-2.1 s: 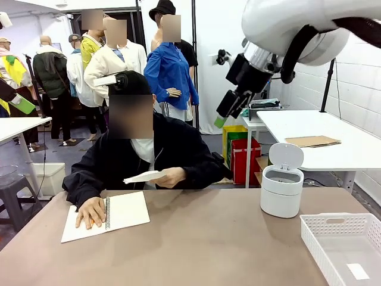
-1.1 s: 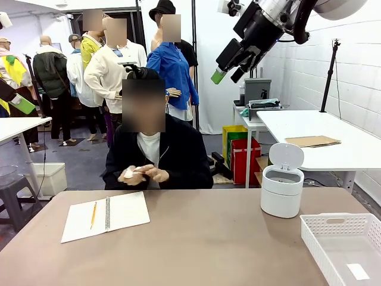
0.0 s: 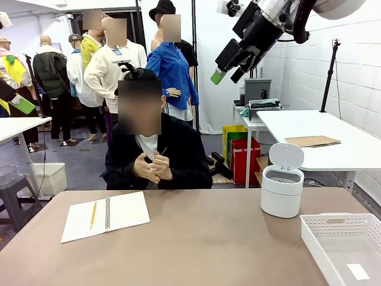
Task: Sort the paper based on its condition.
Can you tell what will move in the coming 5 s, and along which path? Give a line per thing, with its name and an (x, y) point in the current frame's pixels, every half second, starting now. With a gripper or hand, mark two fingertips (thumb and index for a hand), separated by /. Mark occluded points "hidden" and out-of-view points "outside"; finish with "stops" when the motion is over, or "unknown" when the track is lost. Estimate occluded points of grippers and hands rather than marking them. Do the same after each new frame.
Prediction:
white sheet of paper: (152, 158) hidden (232, 219) (243, 217) stops
yellow pencil: (93, 215) (93, 215) (93, 215) (93, 215) (93, 215) (94, 214) (98, 210) (111, 203) (120, 200) stops
hand on the left: (146, 154)/(159, 169) (126, 176)/(127, 188) (123, 180)/(126, 190) (123, 181)/(127, 190) (121, 176)/(125, 184) (98, 191)/(93, 201) (103, 208)/(101, 216) (115, 201)/(119, 209) (124, 198)/(130, 206) stops
hand on the right: (155, 153)/(149, 164) (199, 167)/(196, 173) (210, 210)/(220, 210) (169, 200)/(169, 209) (156, 192)/(153, 203) (142, 190)/(132, 199) (140, 192)/(129, 201) stops
robot's right gripper: (233, 82)/(214, 82) (233, 82)/(214, 82) (233, 82)/(214, 82) (233, 82)/(214, 82) (233, 83)/(214, 83) (247, 104)/(225, 100) (257, 121)/(233, 117) (259, 153)/(235, 150) (257, 171)/(231, 168) (260, 175)/(234, 173) (263, 203)/(237, 204)

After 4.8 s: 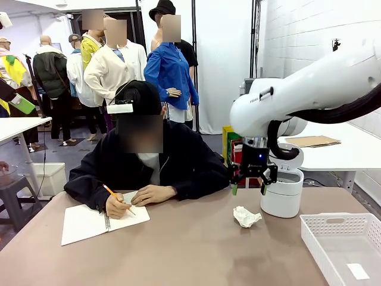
white sheet of paper: (246, 217) (246, 217) (246, 217) (246, 217) (246, 217) (246, 217) (245, 217) (240, 214) (242, 190) (246, 160) (266, 144)
yellow pencil: (119, 200) (123, 200) (125, 201) (126, 201) (125, 201) (124, 201) (124, 201) (122, 201) (114, 203) (104, 206) (109, 204)
hand on the left: (123, 200)/(131, 206) (127, 201)/(132, 207) (131, 202)/(134, 207) (131, 202)/(134, 208) (130, 202)/(134, 208) (130, 202)/(133, 208) (129, 202)/(132, 208) (128, 202)/(131, 208) (120, 204)/(121, 210) (110, 207)/(110, 213) (115, 205)/(116, 212)
hand on the right: (140, 192)/(130, 202) (140, 192)/(131, 203) (140, 192)/(131, 203) (140, 192)/(131, 203) (140, 192)/(131, 203) (140, 192)/(131, 203) (140, 192)/(131, 203) (140, 192)/(131, 203) (139, 196)/(136, 210) (137, 201)/(141, 219) (138, 203)/(144, 222)
robot's right gripper: (262, 194)/(235, 194) (265, 212)/(239, 215) (263, 211)/(240, 218) (257, 209)/(236, 217) (254, 217)/(233, 225) (252, 218)/(231, 225) (247, 220)/(235, 224) (238, 219)/(231, 222) (221, 190)/(213, 192) (223, 158)/(215, 161) (266, 148)/(259, 151)

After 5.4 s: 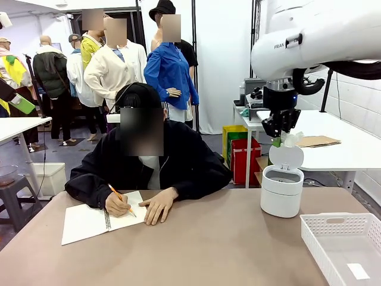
white sheet of paper: (291, 139) (292, 148) (292, 150) hidden hidden hidden hidden hidden hidden hidden hidden
white sheet of paper: (126, 210) (126, 210) (126, 210) (129, 209) (133, 208) (137, 207) (136, 204) (135, 202) (150, 195) (161, 190) (153, 178)
yellow pencil: (122, 200) (120, 200) (104, 202) (102, 207) (105, 212) (107, 216) stops
spiral notebook: (105, 216) (105, 216) (105, 216) (109, 216) (114, 216) (119, 216) stops
hand on the left: (126, 201)/(130, 208) (124, 201)/(127, 208) (109, 205)/(108, 210) (108, 207)/(106, 214) (112, 208)/(110, 219) (116, 209)/(114, 223) (117, 209)/(115, 224) (118, 209)/(115, 224) (118, 211)/(113, 224) (112, 199)/(101, 219) (119, 181)/(114, 196)
hand on the right: (139, 204)/(145, 222) (139, 204)/(144, 222) (139, 204)/(144, 222) (140, 204)/(143, 217) (142, 203)/(143, 212) (143, 202)/(142, 207) (145, 206)/(148, 208) (145, 203)/(149, 205) (159, 196)/(158, 202) (171, 189)/(160, 197) (161, 178)/(149, 184)
robot's right gripper: (283, 143)/(277, 147) (288, 152)/(282, 155) (286, 154)/(280, 156) (288, 151)/(276, 157) (289, 148)/(270, 157) (282, 150)/(263, 158) (284, 149)/(265, 157) (283, 149)/(264, 157) (252, 153)/(233, 162) (227, 142)/(212, 154) (215, 115)/(200, 127)

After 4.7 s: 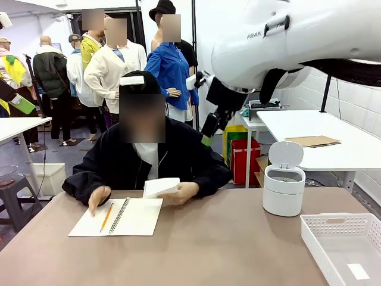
white sheet of paper: (161, 188) (147, 172) (139, 170) hidden hidden (234, 223) (236, 224) stops
yellow pencil: (107, 217) (107, 217) (107, 217) (107, 217) (107, 217) (107, 217) (107, 217) (105, 217) (95, 193) (111, 184) (118, 188)
spiral notebook: (118, 217) (118, 217) (118, 217) (118, 217) (118, 217) (118, 217) (118, 217) (118, 217) (106, 217) (102, 216) (102, 216)
hand on the left: (108, 190)/(94, 215) (127, 175)/(127, 184) (136, 169)/(141, 172) (133, 155)/(145, 170) (123, 164)/(117, 174) (121, 171)/(123, 182) (115, 168)/(119, 180) (110, 193)/(108, 204) (102, 187)/(99, 196) (116, 180)/(121, 189) (122, 185)/(129, 194)
hand on the right: (172, 187)/(158, 195) (153, 172)/(143, 177) (137, 156)/(132, 164) (136, 164)/(128, 173) (183, 165)/(180, 174) (213, 205)/(222, 213) (188, 207)/(192, 218) (158, 202)/(155, 212) (146, 197)/(139, 207) (142, 196)/(133, 208) (142, 197)/(134, 209)
passer-by's hand: outside outside outside outside outside outside (63, 176)/(60, 183) (83, 151)/(80, 157) (100, 133)/(97, 138) (97, 122)/(94, 127) outside
robot's right gripper: (221, 130)/(205, 143) (215, 108)/(199, 119) (216, 95)/(201, 106) (216, 95)/(200, 106) (216, 95)/(200, 106) (216, 95)/(200, 106) (216, 95)/(200, 106) (216, 95)/(200, 106) (222, 104)/(206, 113) (242, 147)/(223, 154) (253, 184)/(229, 194)

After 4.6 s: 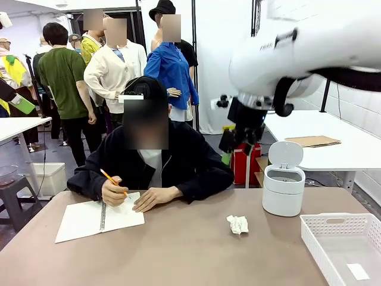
white sheet of paper: (238, 225) (238, 225) (238, 225) (238, 225) (238, 225) (238, 224) (238, 224) (238, 225) (239, 222) (242, 207) (248, 172)
yellow pencil: (115, 184) (118, 189) (121, 194) (124, 198) (124, 198) (122, 199) (121, 199) (121, 199) (120, 199) (120, 199) (116, 198)
hand on the left: (120, 181)/(127, 190) (123, 187)/(129, 195) (126, 193)/(131, 200) (129, 199)/(133, 205) (129, 199)/(133, 205) (126, 199)/(130, 206) (126, 200)/(130, 206) (125, 200)/(130, 206) (125, 200)/(129, 206) (125, 199)/(128, 206) (121, 199)/(124, 206)
robot's right gripper: (246, 156)/(225, 163) (253, 188)/(229, 197) (252, 190)/(228, 199) (254, 196)/(230, 204) (250, 211)/(226, 217) (248, 223)/(224, 228) (249, 225)/(226, 230) (249, 226)/(225, 231) (244, 229)/(229, 232) (243, 221)/(232, 223) (254, 178)/(241, 181)

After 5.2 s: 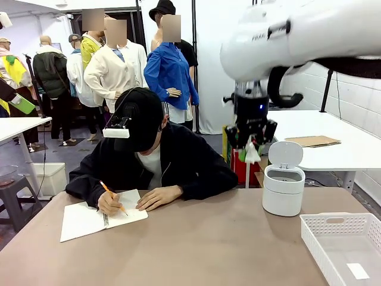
white sheet of paper: (252, 153) (261, 123) (271, 130) (281, 138) hidden hidden hidden hidden hidden hidden hidden
yellow pencil: (114, 198) (115, 200) (115, 200) (114, 200) (113, 200) (112, 200) (112, 200) (111, 200) (110, 200) (101, 206) (92, 213)
hand on the left: (118, 199)/(121, 206) (120, 201)/(124, 207) (120, 201)/(123, 207) (119, 201)/(123, 207) (118, 201)/(121, 208) (117, 201)/(120, 208) (116, 201)/(119, 208) (115, 201)/(118, 208) (114, 201)/(117, 208) (105, 204)/(107, 214) (96, 208)/(96, 219)
robot's right gripper: (255, 158)/(243, 161) (263, 127)/(251, 130) (280, 133)/(269, 136) (284, 144)/(273, 147) (290, 148)/(279, 150) (291, 146)/(276, 150) (298, 143)/(273, 150) (283, 140)/(258, 145) (287, 142)/(263, 148) (286, 141)/(261, 146) (247, 128)/(224, 132)

